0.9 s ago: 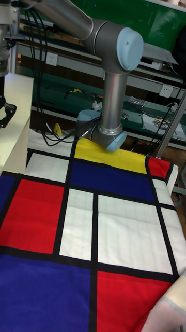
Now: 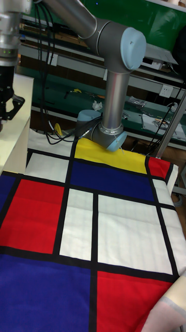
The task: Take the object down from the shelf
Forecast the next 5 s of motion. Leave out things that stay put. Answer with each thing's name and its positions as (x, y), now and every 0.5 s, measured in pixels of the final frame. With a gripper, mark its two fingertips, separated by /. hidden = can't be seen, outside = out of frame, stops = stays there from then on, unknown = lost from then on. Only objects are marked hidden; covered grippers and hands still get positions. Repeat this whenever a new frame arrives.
small wooden cube: (0, 126) (11, 126) (24, 131) (38, 140) (40, 144) (40, 148) (45, 152) (60, 159) (74, 166) (83, 182) (82, 198)
black two-finger gripper: (0, 126)/(1, 130) (6, 126)/(16, 131) (16, 131)/(31, 136) (30, 140)/(44, 145) (33, 144)/(47, 149) (32, 148)/(46, 153) (38, 153)/(52, 158) (52, 160)/(66, 164) (66, 167)/(80, 171) (76, 184)/(90, 187) (74, 199)/(88, 202)

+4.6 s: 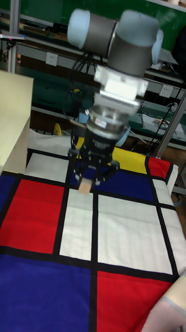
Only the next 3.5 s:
small wooden cube: (85, 186) (81, 200) (77, 215) (74, 222) (73, 219) (72, 216) (69, 238) (65, 259)
black two-finger gripper: (78, 188)/(92, 191) (74, 202)/(87, 205) (69, 216)/(83, 220) (66, 224)/(80, 227) (65, 221)/(79, 224) (65, 218)/(78, 221) (63, 215)/(79, 219) (62, 213)/(80, 216)

